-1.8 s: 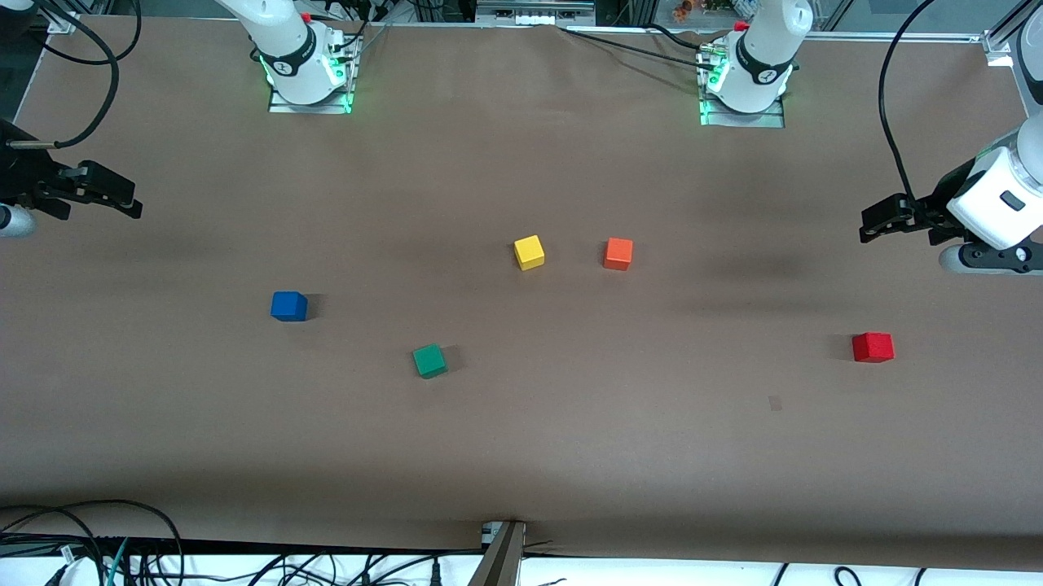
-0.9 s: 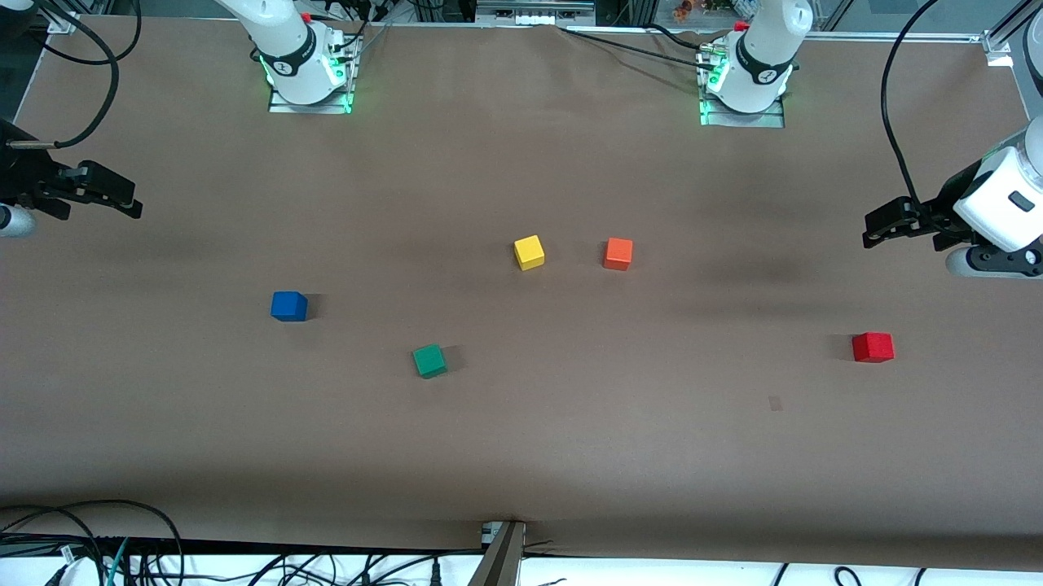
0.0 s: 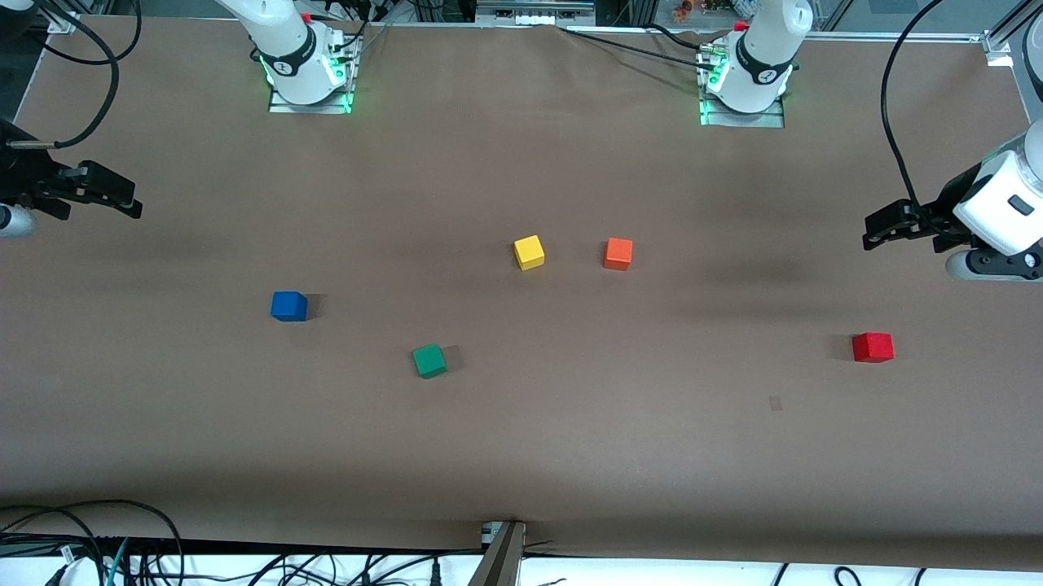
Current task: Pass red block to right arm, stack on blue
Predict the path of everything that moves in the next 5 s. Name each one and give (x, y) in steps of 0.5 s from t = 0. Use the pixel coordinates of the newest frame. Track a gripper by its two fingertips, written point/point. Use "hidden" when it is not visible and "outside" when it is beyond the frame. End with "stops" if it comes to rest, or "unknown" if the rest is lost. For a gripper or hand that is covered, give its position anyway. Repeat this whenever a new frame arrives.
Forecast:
robot's left gripper: (866, 243)/(931, 245) (871, 245)/(936, 246) (917, 259)/(978, 260) (890, 302)/(945, 304) (876, 341)/(926, 346) (864, 352)/(913, 358) (859, 351)/(905, 358) (858, 349)/(903, 355) (862, 350)/(889, 353) (863, 351)/(889, 355) (865, 357)/(894, 364)

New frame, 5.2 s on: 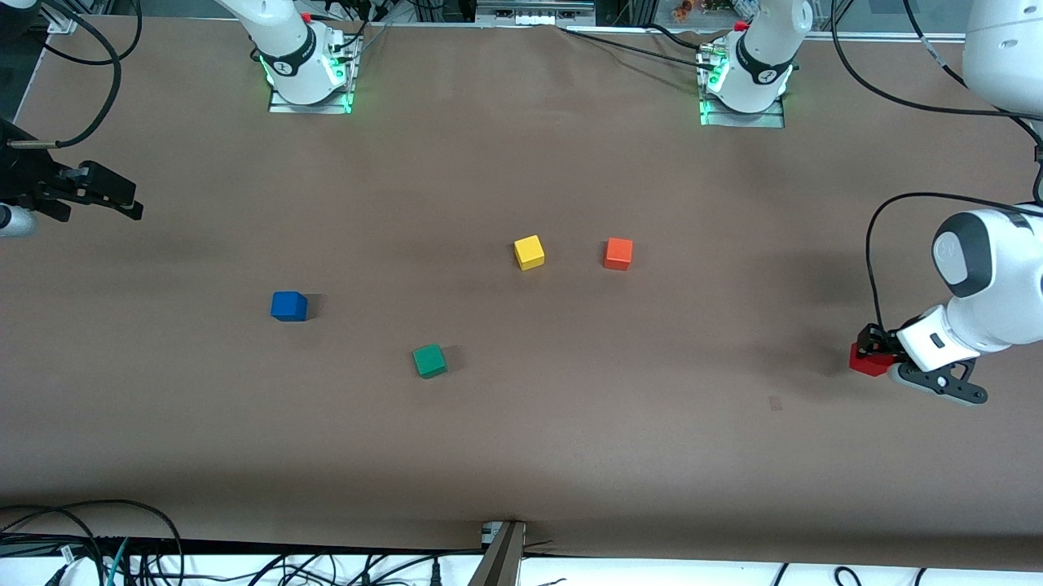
red block: (870, 358) (796, 354) (719, 338) (659, 311) (620, 298) (589, 291) (558, 289) (527, 281) (496, 274) (482, 270) (482, 270)
robot's left gripper: (857, 354)/(885, 364) (790, 346)/(814, 365) (710, 325)/(729, 350) (652, 292)/(668, 324) (615, 275)/(628, 313) (590, 273)/(597, 313) (561, 269)/(565, 311) (520, 261)/(523, 302) (497, 255)/(500, 295) (485, 250)/(489, 292) (486, 251)/(489, 292)
robot's right gripper: (71, 215)/(137, 214) (71, 215)/(137, 214) (69, 223)/(135, 221) (106, 243)/(168, 241) (112, 249)/(174, 244) (170, 231)/(218, 210) (208, 235)/(235, 209) (243, 251)/(234, 227) (312, 277)/(275, 266) (393, 294)/(352, 292) (424, 319)/(386, 321)

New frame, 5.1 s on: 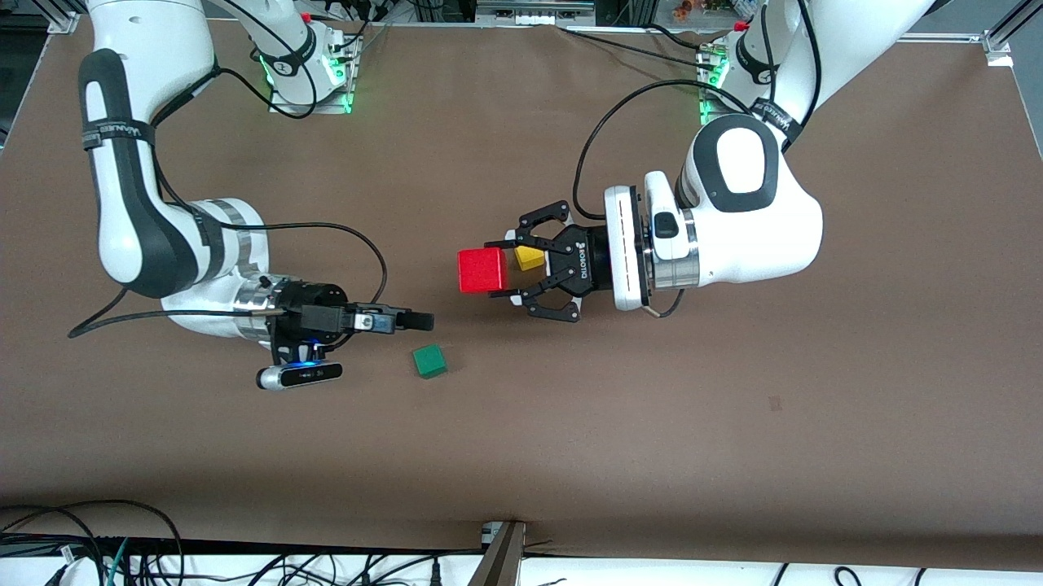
red block: (482, 270) (471, 263) (462, 264) (463, 265) (463, 267) (463, 267) (463, 269) (468, 283) (469, 286) (469, 288) (424, 286)
robot's left gripper: (485, 250)/(489, 292) (476, 243)/(480, 286) (465, 244)/(469, 286) (466, 246)/(470, 288) (466, 247)/(470, 290) (466, 247)/(470, 290) (466, 249)/(471, 291) (471, 263)/(476, 306) (472, 267)/(478, 310) (472, 268)/(478, 310) (475, 247)/(484, 321)
robot's right gripper: (433, 323)/(398, 324) (440, 341)/(422, 337) (466, 323)/(453, 322) (456, 308)/(440, 308) (438, 303)/(422, 305) (444, 296)/(431, 298) (457, 297)/(447, 298) (467, 293)/(459, 293) (471, 295)/(466, 295) (471, 296)/(467, 296) (452, 304)/(448, 304)

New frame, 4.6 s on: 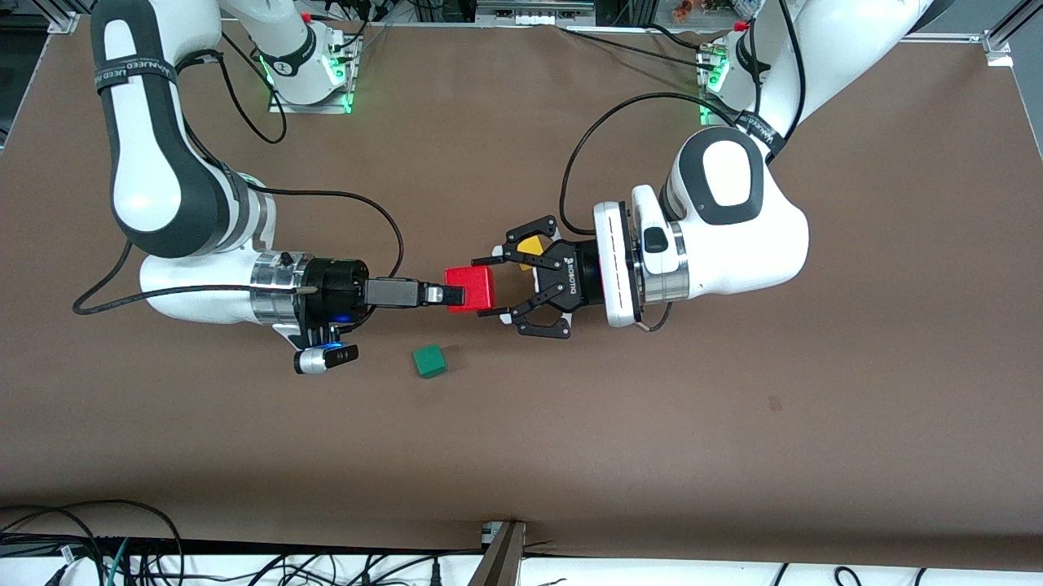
red block: (469, 288) (408, 285) (344, 280) (284, 274) (244, 273) (258, 282) (270, 293) (273, 301) stops
robot's left gripper: (472, 265)/(478, 311) (475, 247)/(485, 321) (510, 280)/(523, 349) (585, 307)/(598, 368) (681, 329)/(699, 386) (810, 338)/(850, 395) (895, 302)/(952, 349) (896, 246)/(955, 262) (880, 223)/(942, 228) (860, 219)/(921, 225) (859, 220)/(920, 226)
robot's right gripper: (471, 296)/(467, 296) (433, 303)/(430, 302) (338, 292)/(347, 287) (258, 277)/(282, 271) (221, 281)/(249, 278) (246, 285)/(274, 283) (250, 295)/(278, 291) (254, 306)/(281, 303) stops

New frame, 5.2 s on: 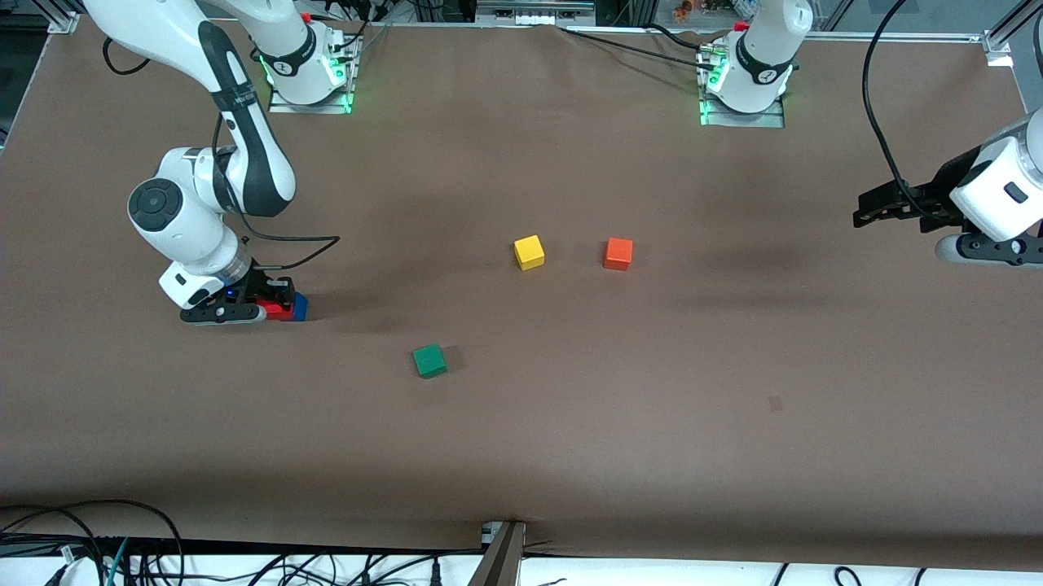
robot's right gripper: (258, 308)/(284, 308) (258, 308)/(284, 308) (260, 308)/(287, 307) (267, 308)/(293, 307) (266, 304)/(293, 303) (264, 303)/(290, 303) (260, 303)/(287, 303) (254, 305)/(289, 304) (221, 301)/(270, 300) (166, 280)/(223, 280) (137, 232)/(196, 232)

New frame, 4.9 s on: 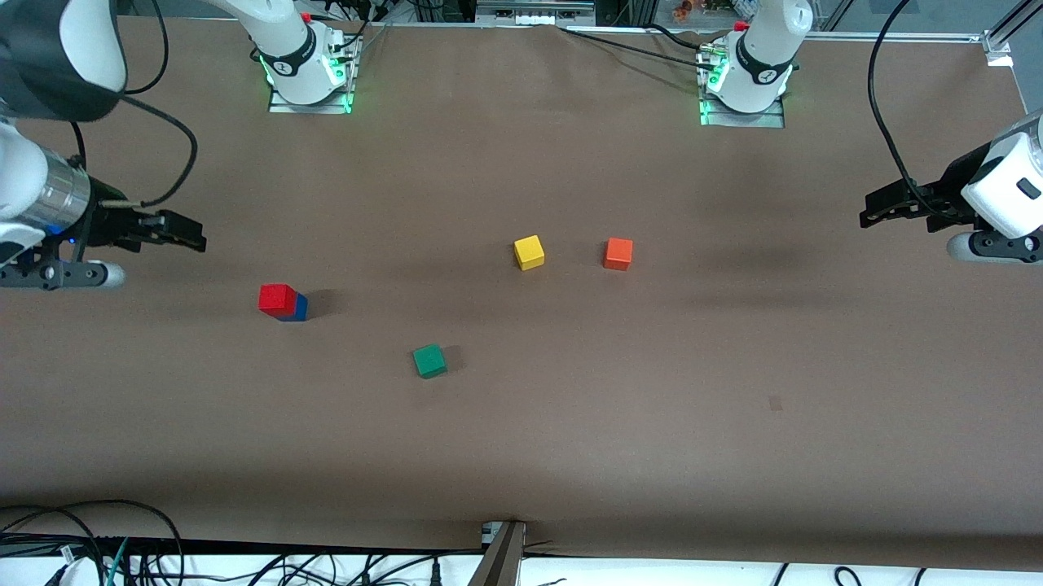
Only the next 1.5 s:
robot's right gripper: (141, 247)/(200, 247) (126, 212)/(183, 211) (117, 204)/(173, 204) (108, 199)/(167, 199)

